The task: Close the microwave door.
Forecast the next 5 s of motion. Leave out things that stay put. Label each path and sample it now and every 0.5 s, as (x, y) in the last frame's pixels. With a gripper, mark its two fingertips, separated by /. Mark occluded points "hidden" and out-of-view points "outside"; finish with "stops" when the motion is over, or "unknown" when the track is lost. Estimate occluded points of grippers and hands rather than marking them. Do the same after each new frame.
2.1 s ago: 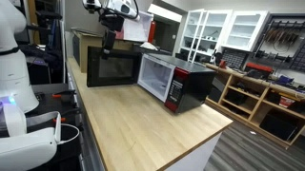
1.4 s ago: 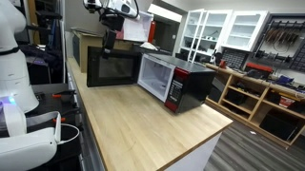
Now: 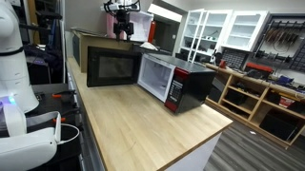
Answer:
red and black microwave door: (114, 67) (114, 67) (114, 67) (115, 68) (115, 69) (119, 71) (126, 74) (136, 76) (143, 77) stops
gripper: (128, 42)/(118, 41) (122, 44)/(113, 42) (115, 48)/(105, 45) (111, 51)/(102, 49) (108, 53)/(98, 51) (115, 54)/(104, 53) (126, 54)/(114, 57) (136, 52)/(124, 58) (130, 41)/(120, 45) (124, 40)/(115, 42) (127, 39)/(118, 42)

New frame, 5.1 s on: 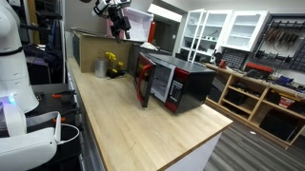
red and black microwave door: (143, 77) (143, 77) (143, 77) (143, 77) (144, 77) (145, 77) (146, 77) (149, 77) (152, 77) stops
gripper: (129, 39)/(120, 43) (137, 50)/(131, 55) (142, 57)/(136, 63) (144, 62)/(139, 67) (145, 67)/(143, 68) (147, 71)/(147, 71) (151, 71)/(151, 71) (157, 70)/(157, 71) (165, 71)/(165, 71) (165, 71)/(165, 71) (157, 67)/(157, 67)

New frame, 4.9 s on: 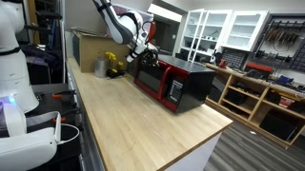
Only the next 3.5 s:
gripper: (158, 67)/(158, 67) (151, 71)/(151, 71) (145, 67)/(145, 67) (145, 52)/(141, 53) (146, 44)/(138, 46) (146, 42)/(137, 42) (150, 34)/(142, 33) (153, 26)/(145, 26)

